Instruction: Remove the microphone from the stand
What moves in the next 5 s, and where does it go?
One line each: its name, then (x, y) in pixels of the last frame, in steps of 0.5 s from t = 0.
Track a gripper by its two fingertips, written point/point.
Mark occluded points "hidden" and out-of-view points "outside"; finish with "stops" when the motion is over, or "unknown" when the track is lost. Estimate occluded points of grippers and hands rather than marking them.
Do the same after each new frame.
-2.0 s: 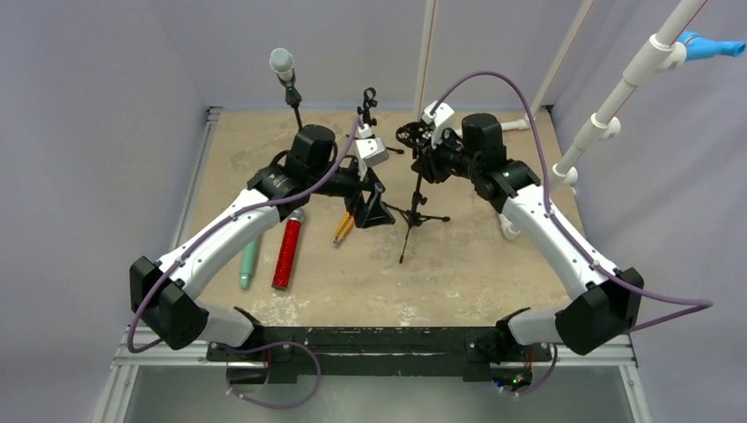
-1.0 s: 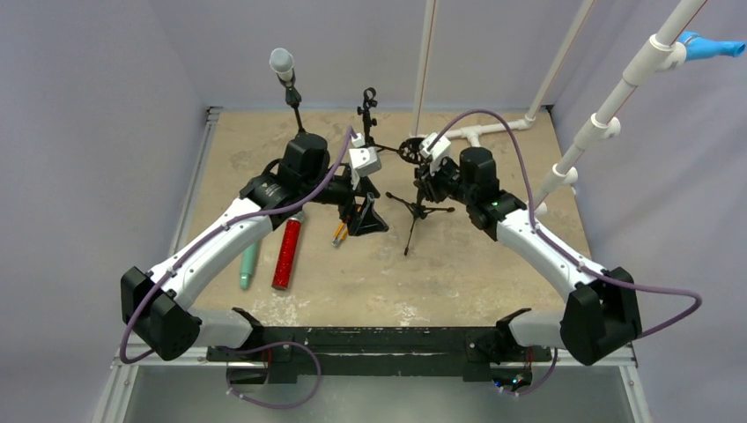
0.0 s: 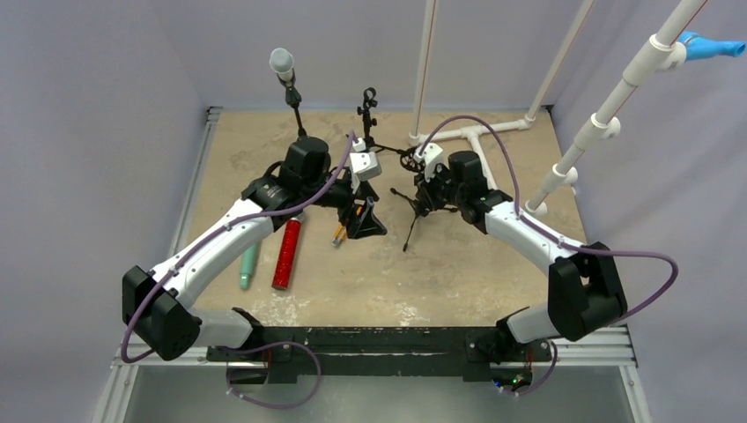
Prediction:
black tripod stand with ring mount: (420, 200) (438, 162) (440, 154) stops
robot's left gripper: (379, 199)/(386, 230) (378, 200)/(385, 231) (373, 195)/(383, 225) (364, 186)/(377, 217) (342, 168)/(363, 196) (307, 156)/(338, 179) (268, 150)/(307, 161) (275, 135)/(309, 141) (287, 130)/(317, 135) (287, 122)/(311, 124) (296, 115)/(304, 116)
robot's right gripper: (418, 194)/(424, 189) (432, 155)/(438, 151) (432, 146)/(437, 143) (433, 149)/(438, 146) (433, 153)/(444, 146) (432, 156)/(451, 144) (444, 144)/(469, 132) (447, 157)/(473, 144) (443, 168)/(468, 155) (442, 170)/(467, 157) (442, 175)/(466, 162)

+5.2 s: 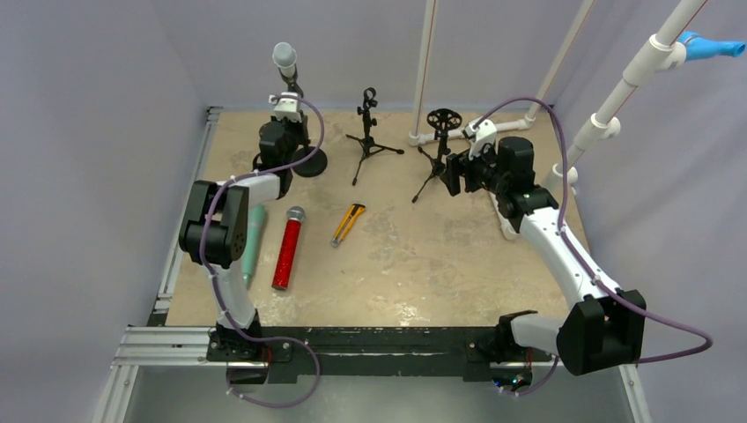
white microphone: (286, 63) (281, 70) (290, 85) (297, 96) (322, 114) (374, 147) (392, 170) (391, 186) stops
black round-base microphone stand: (303, 125) (303, 127) (309, 141) (313, 154) (330, 176) (366, 211) (381, 227) (382, 237) stops
robot's left gripper: (301, 116)/(305, 116) (303, 120)/(306, 121) (309, 132)/(312, 133) (318, 147)/(321, 149) (330, 165)/(332, 168) (384, 206)/(385, 210) (398, 219)/(398, 223) (396, 230)/(396, 235) (386, 210)/(389, 247) (356, 189)/(367, 226) (340, 195)/(354, 232)
robot's right gripper: (442, 176)/(466, 163) (441, 179)/(465, 167) (440, 182)/(463, 169) (437, 183)/(460, 170) (432, 190)/(451, 171) (430, 208)/(443, 183) (433, 221)/(441, 194) (433, 225)/(441, 197) (433, 225)/(440, 198) (428, 215)/(434, 186) (405, 225)/(404, 195)

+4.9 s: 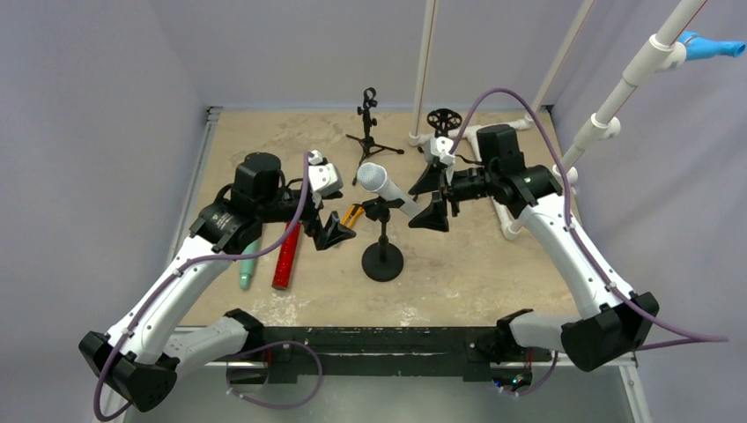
white microphone: (390, 190) (389, 189) (385, 184) (390, 187) (391, 188) (392, 188) (390, 190) (391, 189) (398, 185) (402, 174) (406, 158)
robot's left gripper: (342, 196)/(355, 232) (340, 196)/(354, 233) (345, 191)/(359, 227) (363, 187)/(374, 221) (374, 198)/(380, 217) (375, 200)/(379, 213) (373, 202)/(376, 216) (373, 202)/(376, 216) (371, 201)/(375, 215) (372, 200)/(376, 213) (370, 194)/(377, 217)
robot's right gripper: (409, 223)/(409, 193) (398, 214)/(398, 191) (395, 209)/(394, 197) (400, 215)/(399, 202) (399, 214)/(399, 201) (400, 214)/(400, 201) (402, 214)/(402, 201) (404, 214)/(403, 202) (409, 210)/(407, 199) (413, 198)/(413, 186) (418, 184)/(420, 170)

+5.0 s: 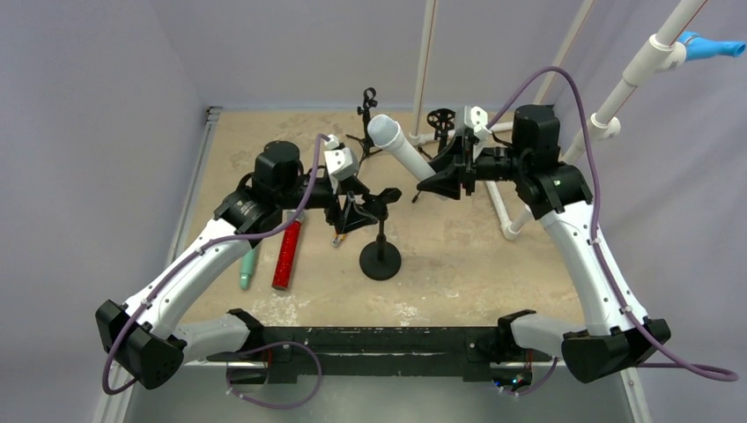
white microphone: (406, 157) (403, 143) (398, 116) (386, 114) (374, 112) (317, 107) (263, 162) (255, 218) (271, 228) (305, 235) (313, 242)
robot's left gripper: (369, 191)/(377, 218) (366, 158)/(379, 197) (392, 114)/(407, 145) (404, 108)/(412, 128) (409, 113)/(412, 123) (327, 93)/(334, 102) (255, 157)/(267, 162) (254, 212)/(265, 214) (273, 221)/(283, 222) (309, 233)/(318, 234) (316, 244)/(326, 244)
robot's right gripper: (418, 183)/(420, 170) (414, 173)/(416, 161) (402, 150)/(401, 140) (399, 154)/(396, 144) (399, 157)/(397, 147) (407, 167)/(405, 148) (411, 175)/(411, 155) (413, 177)/(413, 157) (414, 181)/(415, 160) (424, 176)/(429, 155) (431, 175)/(437, 154)

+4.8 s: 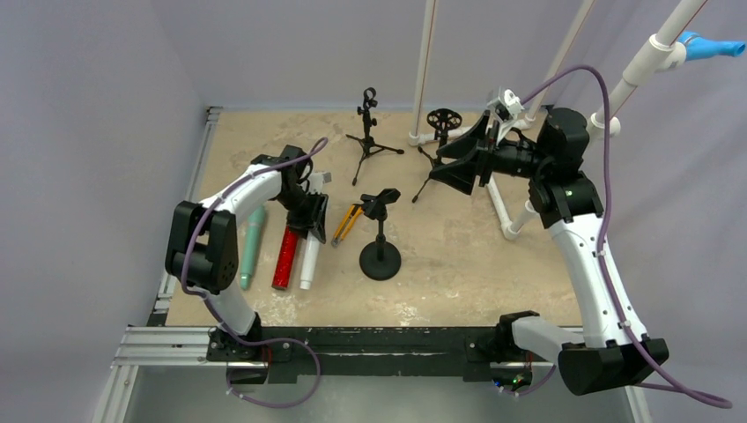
white microphone: (313, 241) (315, 244) (317, 248) (317, 251) stops
black round-base microphone stand: (381, 235) (381, 235) (381, 235) (381, 235) (381, 235) (381, 235) (381, 235) (381, 235) (381, 235) (378, 229) (374, 204)
robot's left gripper: (314, 241)/(324, 241) (316, 247)/(326, 247) (317, 249)/(327, 249) (318, 253)/(328, 254) (317, 254)/(329, 254) (314, 253)/(335, 254) (304, 214)/(332, 221) (317, 188)/(338, 209) (326, 199)/(340, 225) (325, 197)/(338, 222) (346, 201)/(354, 220)
robot's right gripper: (430, 172)/(437, 151) (432, 176)/(438, 155) (432, 178)/(438, 156) (432, 178)/(438, 156) (432, 178)/(438, 156) (430, 178)/(436, 157) (430, 181)/(437, 160) (412, 220)/(415, 201) (379, 240)/(378, 221) (369, 228)/(369, 224) (365, 172)/(365, 169)

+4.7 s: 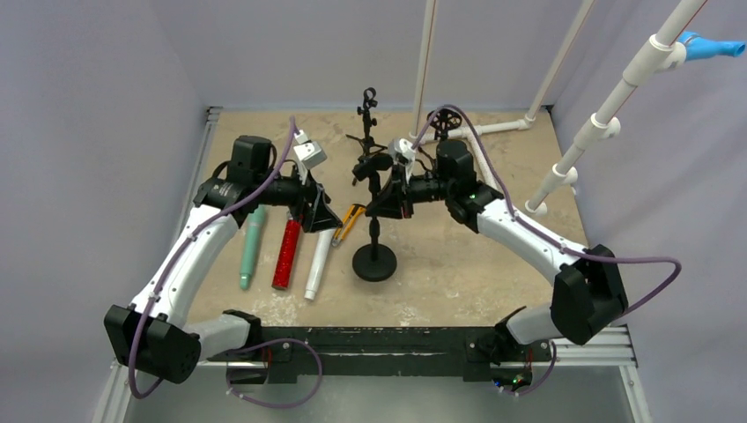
black round-base microphone stand: (375, 217) (374, 191) (373, 168) (372, 164) (371, 160) (372, 163) (373, 168) (369, 157) (366, 157) (367, 161) (369, 164)
robot's left gripper: (331, 201)/(342, 223) (360, 198)/(366, 218) (379, 208)/(382, 219) (378, 215)/(380, 218) (376, 206)/(378, 209) (376, 209)/(379, 211) (388, 223)/(388, 226) (382, 205)/(384, 208) (368, 204)/(371, 207) (371, 204)/(374, 207) (380, 215)/(381, 219)
robot's right gripper: (366, 211)/(366, 207) (368, 163)/(368, 161) (370, 159)/(370, 157) (373, 164)/(375, 157) (370, 175)/(375, 167) (366, 177)/(368, 174) (370, 191)/(368, 185) (371, 191)/(372, 179) (371, 176)/(378, 167) (362, 179)/(368, 173) (366, 186)/(367, 182)

